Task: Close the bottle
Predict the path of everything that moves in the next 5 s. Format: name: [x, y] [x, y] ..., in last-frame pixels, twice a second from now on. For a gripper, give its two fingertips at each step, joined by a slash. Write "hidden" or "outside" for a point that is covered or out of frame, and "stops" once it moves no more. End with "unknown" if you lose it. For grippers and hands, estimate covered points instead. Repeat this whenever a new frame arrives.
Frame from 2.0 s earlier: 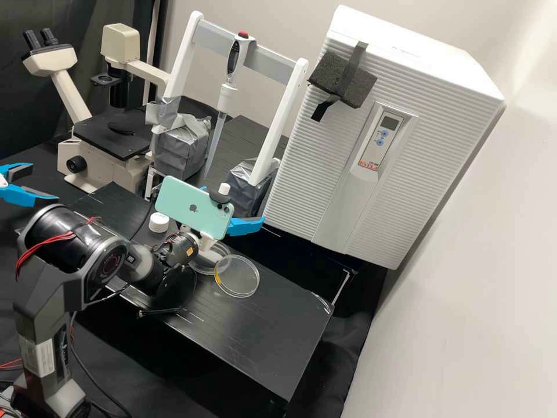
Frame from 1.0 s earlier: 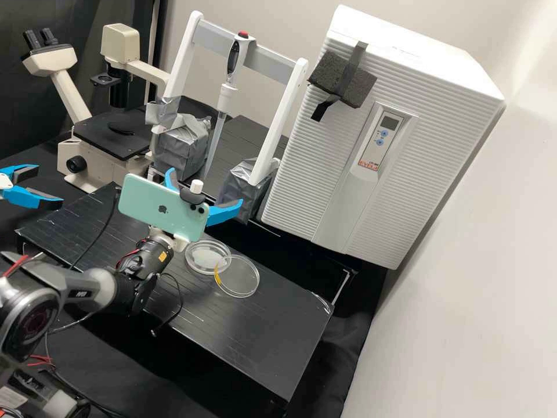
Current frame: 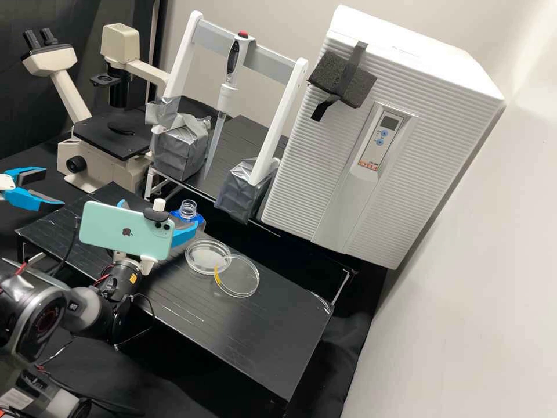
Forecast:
white bottle cap: hidden hidden hidden hidden [159, 222] [160, 221] [160, 220] [161, 220] [161, 220] [164, 214] [170, 204]
robot's left gripper: [59, 205]/[42, 172] [58, 204]/[42, 170] [58, 204]/[41, 171] [59, 202]/[42, 169] [61, 201]/[44, 168] [61, 202]/[46, 169] [63, 203]/[47, 169] [63, 202]/[48, 168] [59, 191]/[35, 159] stops
robot's right gripper: [200, 227]/[121, 203] [183, 216]/[137, 205] [174, 209]/[153, 204] [173, 211]/[152, 206] [196, 223]/[117, 206] [170, 215]/[148, 211] [171, 216]/[150, 211] [183, 201]/[161, 195] [187, 188]/[166, 183] [196, 188]/[176, 183] [204, 191]/[184, 186]

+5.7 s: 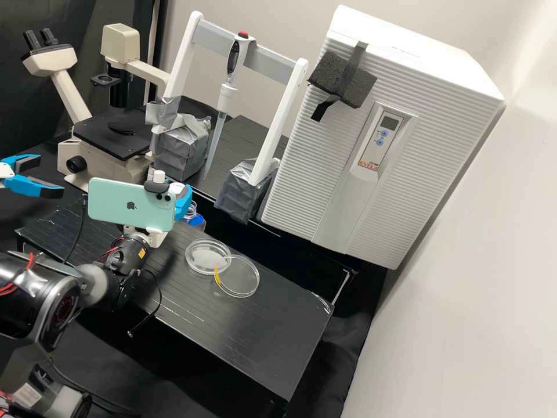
white bottle cap: [177, 191] [178, 192] [193, 195] [192, 195] [190, 196] [189, 197] [188, 199] [184, 199] [179, 199] [187, 201] [187, 201]
robot's right gripper: [187, 188]/[166, 183] [195, 188]/[174, 183] [204, 191]/[184, 186] [199, 192]/[179, 187] [199, 194]/[179, 189] [191, 195]/[171, 190] [195, 197]/[175, 191] [196, 197]/[176, 192] [197, 195]/[177, 189] [195, 199]/[175, 194] [198, 195]/[178, 190]

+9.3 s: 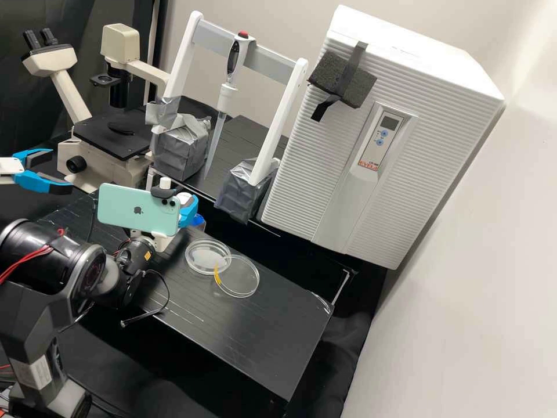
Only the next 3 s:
robot's right gripper: [192, 198]/[172, 193] [194, 196]/[174, 192] [184, 195]/[164, 191] [196, 196]/[175, 191] [196, 197]/[176, 194] [193, 203]/[173, 199] [217, 213]/[143, 200]

